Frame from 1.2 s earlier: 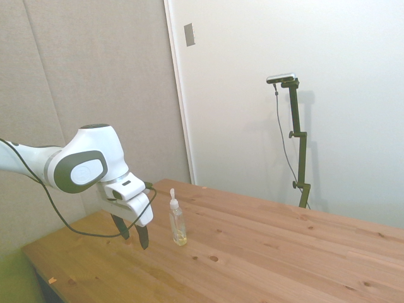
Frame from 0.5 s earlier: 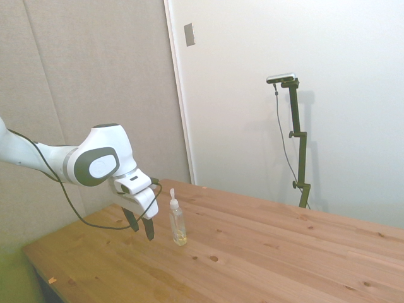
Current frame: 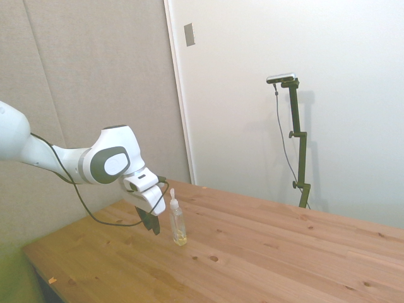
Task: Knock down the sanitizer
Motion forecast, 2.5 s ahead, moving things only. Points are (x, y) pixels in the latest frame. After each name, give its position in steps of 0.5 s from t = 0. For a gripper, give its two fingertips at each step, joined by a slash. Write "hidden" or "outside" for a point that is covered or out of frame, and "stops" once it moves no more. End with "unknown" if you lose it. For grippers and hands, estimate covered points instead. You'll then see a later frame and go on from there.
clear sanitizer bottle: (177, 222) (177, 222) (190, 222) (198, 222) stops
gripper: (158, 231)/(150, 226) (165, 227)/(163, 226) (179, 220)/(179, 220) (197, 206)/(197, 206) (199, 202)/(199, 202) (192, 205)/(192, 205)

